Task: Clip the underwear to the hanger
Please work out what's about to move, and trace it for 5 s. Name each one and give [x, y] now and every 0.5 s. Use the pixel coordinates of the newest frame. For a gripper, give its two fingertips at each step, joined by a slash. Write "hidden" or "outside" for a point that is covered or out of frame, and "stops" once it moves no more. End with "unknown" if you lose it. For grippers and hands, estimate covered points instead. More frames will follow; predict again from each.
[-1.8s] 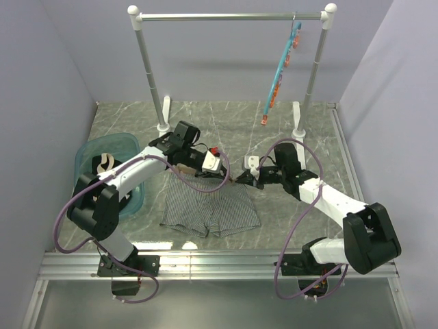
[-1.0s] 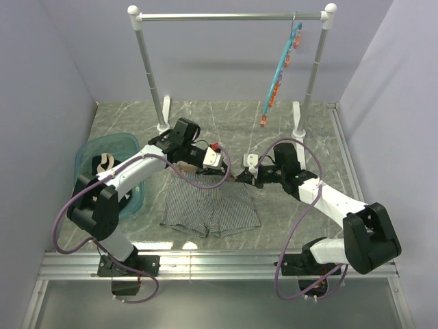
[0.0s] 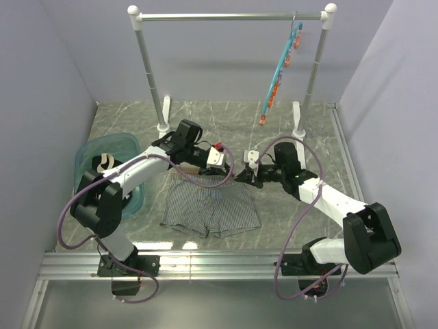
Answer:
grey striped underwear: [209, 206] [209, 206] [209, 206] [209, 206] [209, 206] [209, 206] [209, 206] [210, 203] [212, 195] stops
robot's left gripper: [229, 170]/[228, 174] [230, 170]/[229, 175] [230, 169]/[229, 177] [225, 160]/[223, 174] [189, 148]/[197, 165] [185, 159]/[191, 173] [195, 159]/[196, 172] [199, 166]/[199, 169] [192, 152]/[193, 157] [194, 158]/[195, 164] [199, 160]/[199, 166]
robot's right gripper: [235, 179]/[235, 178] [235, 178]/[235, 177] [235, 177]/[235, 177] [235, 177]/[235, 176] [235, 176]/[235, 176] [235, 177]/[235, 177] [235, 177]/[235, 177] [236, 175]/[236, 175] [241, 183]/[243, 167] [250, 178]/[255, 161] [233, 168]/[236, 154]

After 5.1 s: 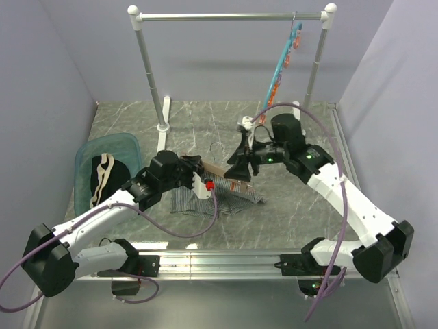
grey striped underwear: [214, 195] [211, 194] [210, 191] [213, 187] [215, 189] [216, 191] [212, 190] [210, 154] [199, 90] [194, 66] [192, 50]
wooden clip hanger: [216, 170] [214, 168] [212, 169] [214, 165] [214, 168] [214, 173] [212, 169] [207, 130] [195, 71] [185, 46] [180, 34]
robot's left gripper: [200, 159]/[199, 164] [198, 157]/[198, 163] [195, 152]/[198, 166] [175, 132]/[186, 148] [180, 128]/[188, 142] [196, 155]/[198, 170] [197, 171]/[197, 173] [197, 144]/[197, 145] [189, 80]/[190, 80] [181, 63]/[183, 63] [179, 48]/[181, 49]
robot's right gripper: [224, 175]/[228, 162] [220, 175]/[222, 172] [222, 172]/[222, 170] [224, 165]/[225, 163] [226, 170]/[226, 167] [227, 174]/[227, 172] [226, 168]/[225, 166] [234, 153]/[242, 130] [242, 147]/[254, 122] [243, 150]/[255, 125] [243, 151]/[255, 127]

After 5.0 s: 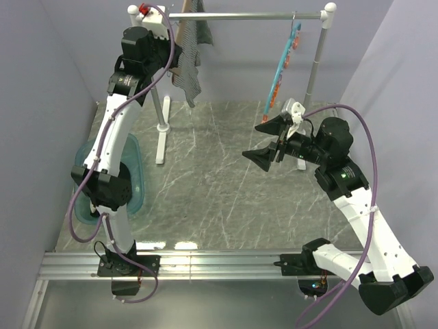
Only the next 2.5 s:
grey striped underwear: [192, 49] [194, 51] [184, 73] [179, 91] [184, 78] [184, 84]
wooden clip hanger: [180, 34] [185, 35] [180, 44] [177, 49] [178, 46] [178, 45]
robot's left gripper: [180, 48]/[181, 49] [184, 51]/[185, 51] [179, 55]/[190, 57] [158, 29]/[185, 36] [145, 52]/[173, 60] [153, 143]/[175, 148]
robot's right gripper: [243, 151]/[255, 127] [243, 151]/[255, 128] [242, 153]/[254, 130] [243, 155]/[256, 132] [247, 156]/[261, 136] [257, 165]/[274, 156]

